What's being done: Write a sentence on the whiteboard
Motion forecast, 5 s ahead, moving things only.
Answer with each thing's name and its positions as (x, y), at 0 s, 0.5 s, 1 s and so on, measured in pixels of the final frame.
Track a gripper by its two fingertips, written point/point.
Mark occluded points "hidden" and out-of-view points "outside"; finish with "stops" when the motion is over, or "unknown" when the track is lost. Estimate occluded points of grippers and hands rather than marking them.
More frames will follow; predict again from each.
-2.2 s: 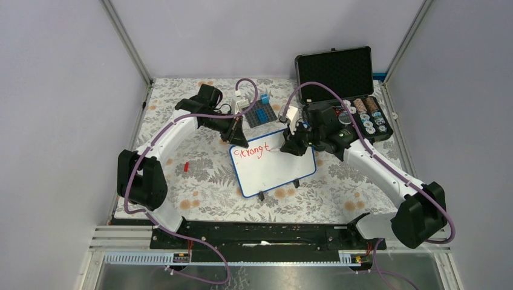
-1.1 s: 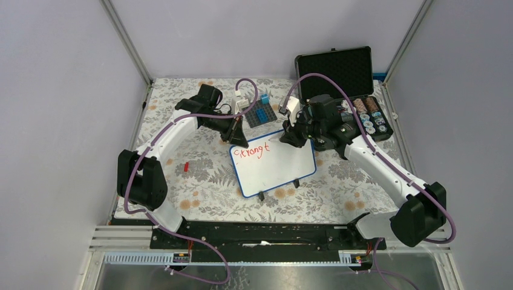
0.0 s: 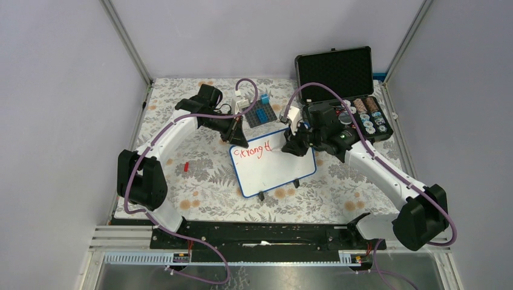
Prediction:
white marker with red tip: (282, 150) (282, 148) (282, 146) (282, 143) (284, 145) (285, 149) (288, 148) (291, 143) (288, 143) stops

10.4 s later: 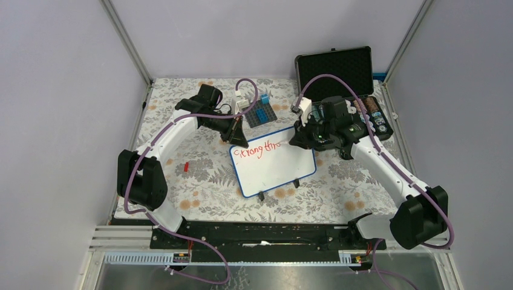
robot's right gripper: (290, 142)/(291, 140) (289, 143)/(291, 141) (292, 142)/(293, 140) (293, 141)/(294, 139) (294, 141)/(295, 139) (294, 143)/(295, 142) (296, 141)/(297, 139) (296, 138)/(298, 137) (296, 142)/(298, 140) (300, 142)/(302, 140) (300, 139)/(301, 137)

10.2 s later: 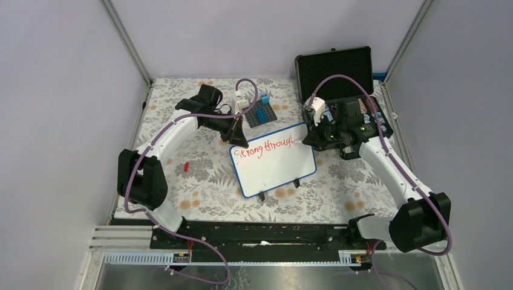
white marker with red tip: (303, 142) (303, 140) (304, 137) (305, 138) (305, 144) (288, 151) (266, 165) (259, 171) stops
robot's left gripper: (248, 145)/(249, 146) (248, 145)/(249, 146) (248, 145)/(249, 146) (248, 145)/(249, 146) (247, 145)/(249, 147) (236, 138)/(240, 142) (226, 145)/(231, 149) (228, 147)/(232, 151) (237, 154)/(238, 155) stops
robot's right gripper: (303, 141)/(305, 139) (303, 139)/(304, 137) (304, 136)/(306, 134) (306, 138)/(307, 136) (304, 144)/(305, 142) (288, 151)/(288, 149) (265, 164)/(266, 162) (258, 173)/(259, 170) stops

